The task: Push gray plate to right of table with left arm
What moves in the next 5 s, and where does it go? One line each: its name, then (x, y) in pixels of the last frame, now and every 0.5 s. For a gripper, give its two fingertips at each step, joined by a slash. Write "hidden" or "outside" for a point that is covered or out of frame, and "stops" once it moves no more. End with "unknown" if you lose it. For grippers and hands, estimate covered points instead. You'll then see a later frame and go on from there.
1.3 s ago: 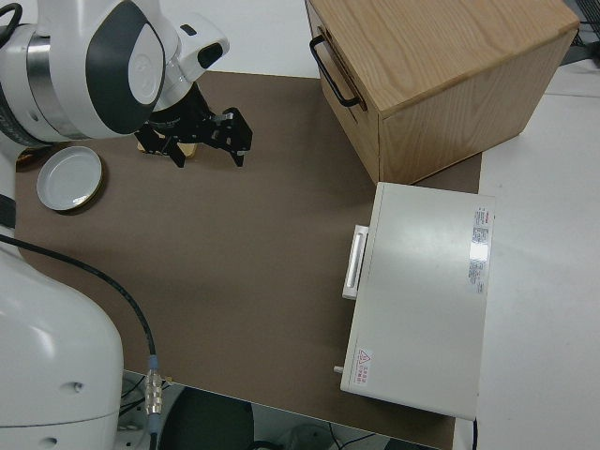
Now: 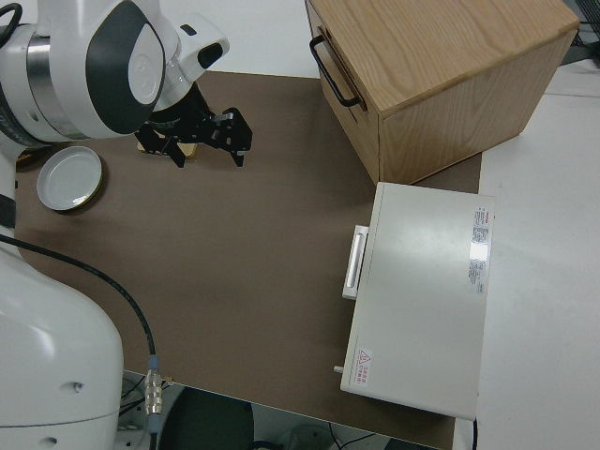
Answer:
gray plate: (69, 178) (69, 178) (69, 178) (74, 182) (78, 185) (82, 189) (97, 194) (112, 199) (127, 204) (143, 209) (169, 213)
left black gripper: (18, 186)/(1, 207) (35, 191)/(14, 211) (52, 196)/(26, 216) (54, 199)/(35, 213) (56, 203)/(44, 211) (59, 207)/(53, 209) (73, 212)/(67, 215) (88, 218)/(83, 220) (104, 224)/(98, 226) (120, 230)/(114, 232) (146, 235)/(141, 237)

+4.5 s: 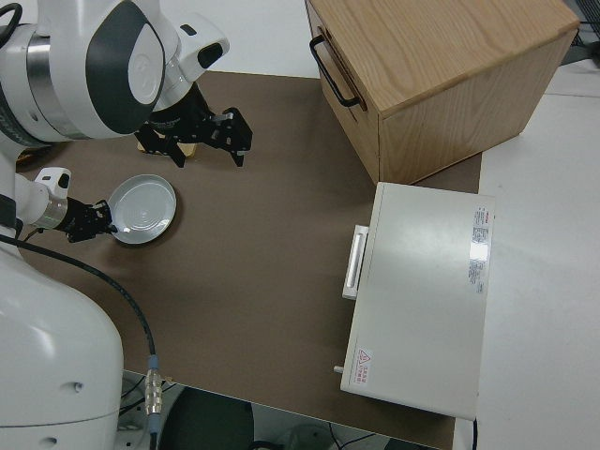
gray plate: (142, 209) (167, 213) (187, 219) (205, 226) (222, 234) (232, 241) (241, 247) stops
left black gripper: (118, 230)/(112, 232) (145, 234)/(139, 237) (164, 242)/(158, 244) (182, 250)/(175, 252) (198, 258)/(192, 260) (208, 265)/(201, 267) (217, 271)/(209, 274) (220, 265)/(204, 276) (224, 260)/(199, 278) (215, 249)/(183, 271) (183, 228)/(144, 247)

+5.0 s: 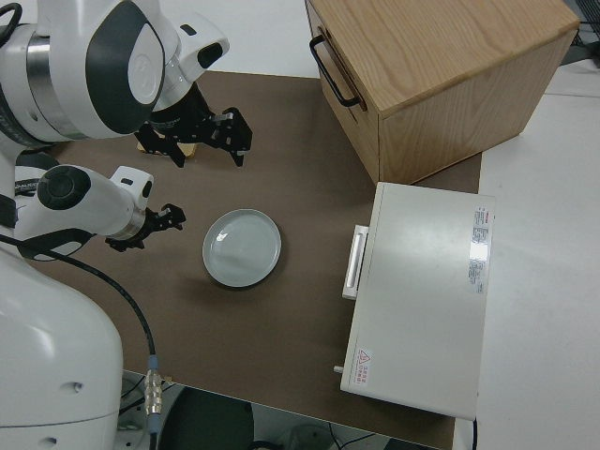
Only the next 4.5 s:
left black gripper: (183, 228)/(144, 247) (147, 194)/(110, 218) (111, 161)/(75, 189) (85, 131)/(50, 162) (97, 118)/(62, 145) (109, 105)/(74, 130) (125, 111)/(90, 132) (145, 120)/(111, 139) (166, 130)/(135, 147) (180, 137)/(151, 153)

